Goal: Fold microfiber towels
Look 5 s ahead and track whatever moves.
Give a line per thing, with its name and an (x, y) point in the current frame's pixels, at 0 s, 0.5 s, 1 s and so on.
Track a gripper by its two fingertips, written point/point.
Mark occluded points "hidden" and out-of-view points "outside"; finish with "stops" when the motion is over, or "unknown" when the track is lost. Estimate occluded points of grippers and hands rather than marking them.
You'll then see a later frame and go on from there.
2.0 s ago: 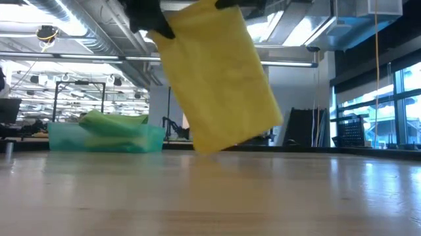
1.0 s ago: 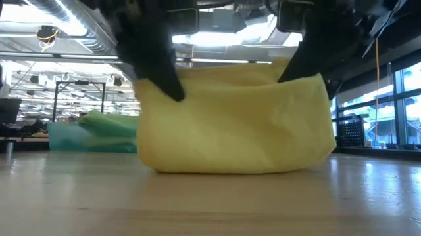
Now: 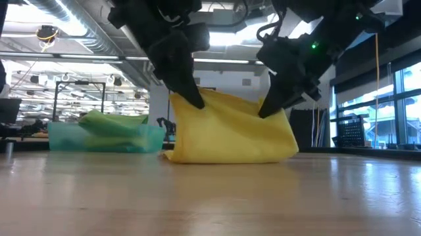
yellow microfiber towel: (229, 130) (222, 129) (214, 134) (207, 139) (200, 143) (196, 146) (192, 149) (190, 151) (190, 151) (189, 151) (181, 151)
robot's left gripper: (202, 107)/(202, 107) (191, 115)/(191, 115) (181, 129)/(181, 129) (181, 130)/(181, 130) (179, 134)/(179, 134) (167, 150)/(167, 150) (161, 152)/(161, 154) (161, 127)/(163, 127) (161, 146)/(156, 148) (158, 160)/(155, 163) (148, 159)/(145, 161)
robot's right gripper: (261, 118)/(262, 119) (248, 108)/(249, 108) (240, 120)/(241, 120) (238, 137)/(239, 138) (236, 145)/(237, 146) (235, 156)/(236, 157) (225, 150)/(232, 153) (229, 117)/(238, 124) (244, 129)/(237, 123) (223, 127)/(219, 125) (237, 137)/(239, 133)

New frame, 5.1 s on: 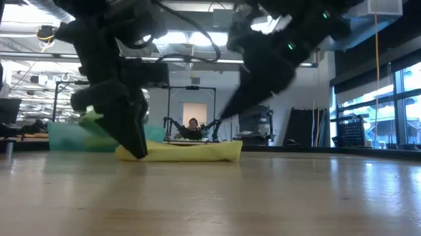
yellow microfiber towel: (179, 151) (178, 151) (180, 151) (182, 152) (180, 153) (182, 150) (180, 147) (174, 145) stops
robot's left gripper: (146, 155)/(143, 158) (145, 140)/(140, 142) (127, 163)/(120, 164) (142, 158)/(141, 158) (131, 168)/(131, 168) (159, 141)/(159, 141) (164, 131)/(164, 131) (153, 127)/(153, 127) (166, 123)/(166, 123) (158, 123)/(158, 123) (166, 122)/(166, 122)
robot's right gripper: (223, 122)/(226, 120) (204, 98)/(211, 104) (196, 88)/(206, 100) (177, 96)/(187, 106) (133, 78)/(147, 94) (149, 108)/(161, 116) (143, 122)/(158, 125) (158, 108)/(171, 110) (152, 115)/(164, 116) (163, 118)/(174, 117) (152, 120)/(165, 119)

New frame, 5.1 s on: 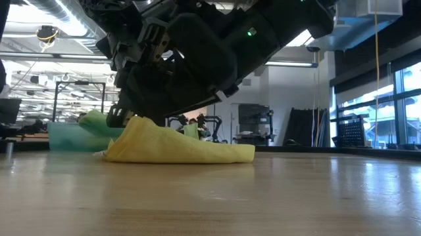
yellow microfiber towel: (172, 146) (169, 141) (166, 138) (164, 138) (161, 135) (159, 128) (166, 124) (178, 130) (187, 128) (189, 133) (189, 140)
robot's left gripper: (165, 122)/(165, 122) (163, 119)/(163, 119) (190, 92)/(190, 92) (179, 101)/(179, 101) (184, 103)/(185, 100) (177, 104)/(177, 100) (169, 128)/(167, 125) (144, 171)/(141, 170) (139, 171)/(136, 169) (101, 155)/(96, 150) (134, 110)/(131, 104)
robot's right gripper: (151, 120)/(164, 119) (156, 112)/(168, 114) (156, 119)/(172, 118) (156, 120)/(165, 122) (160, 122)/(161, 123) (160, 97)/(160, 97) (170, 90)/(171, 91) (203, 118)/(204, 118) (231, 113)/(232, 113) (231, 115)/(232, 115) (217, 118)/(220, 119)

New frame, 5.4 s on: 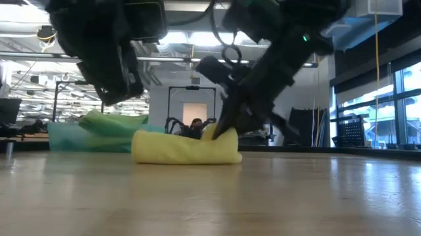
yellow microfiber towel: (188, 146) (194, 146) (202, 145) (213, 145) (224, 144) (222, 137) (218, 147) (217, 155) (217, 155) (213, 155) (211, 156)
robot's left gripper: (124, 90)/(121, 84) (119, 83)/(116, 78) (117, 87)/(114, 82) (128, 90)/(126, 86) (133, 90)/(132, 86) (132, 89)/(130, 85) (128, 86)/(126, 81) (127, 86)/(126, 81) (140, 43)/(139, 38) (130, 17)/(130, 13) (126, 15)/(125, 11)
robot's right gripper: (211, 140)/(215, 142) (203, 124)/(204, 125) (228, 141)/(229, 143) (246, 133)/(246, 134) (242, 130)/(244, 136) (231, 100)/(239, 126) (262, 109)/(270, 129) (274, 117)/(281, 122) (253, 124)/(261, 135) (228, 146)/(235, 156) (229, 140)/(236, 148)

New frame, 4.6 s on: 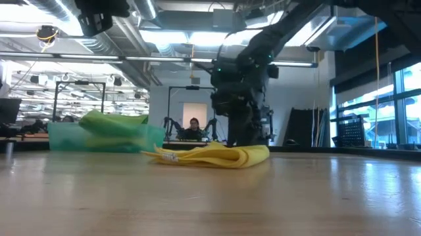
yellow microfiber towel: (212, 155) (210, 156) (208, 156) (218, 152) (233, 140) (236, 139) (235, 144) (229, 140) (230, 142) (233, 145) (233, 145)
robot's left gripper: (128, 16)/(128, 11) (126, 15)/(125, 11) (129, 12)/(128, 8) (133, 15)/(133, 10) (139, 20)/(139, 16) (143, 12)/(143, 9) (140, 8)/(140, 4) stops
robot's right gripper: (229, 146)/(236, 156) (235, 147)/(241, 156) (233, 148)/(238, 160) (236, 170)/(237, 171) (236, 116)/(236, 116) (237, 128)/(237, 128) (245, 153)/(245, 153) (222, 126)/(223, 128) (235, 134)/(236, 139) (227, 96)/(230, 119) (243, 121)/(248, 140)

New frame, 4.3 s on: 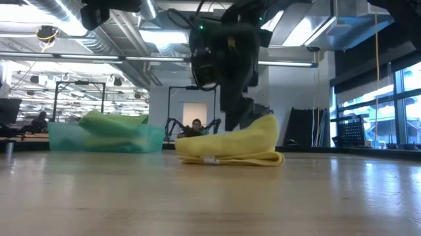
yellow microfiber towel: (233, 145) (233, 145) (233, 145) (232, 145) (232, 147) (224, 146) (190, 133) (156, 121) (127, 112) (125, 113) (132, 115)
robot's left gripper: (140, 10)/(140, 6) (140, 10)/(140, 6) (140, 10)/(140, 6) (138, 13)/(138, 9) (137, 13)/(137, 9) (124, 8)/(124, 4) outside outside outside (113, 2)/(113, 1) (133, 20)/(133, 18)
robot's right gripper: (224, 113)/(228, 131) (243, 118)/(245, 130) (228, 125)/(231, 141) (226, 135)/(227, 155) (236, 154)/(236, 172) (225, 161)/(225, 163) (136, 73)/(137, 75) (126, 91)/(127, 92) (133, 102)/(139, 110) (134, 84)/(141, 103) (152, 61)/(159, 79)

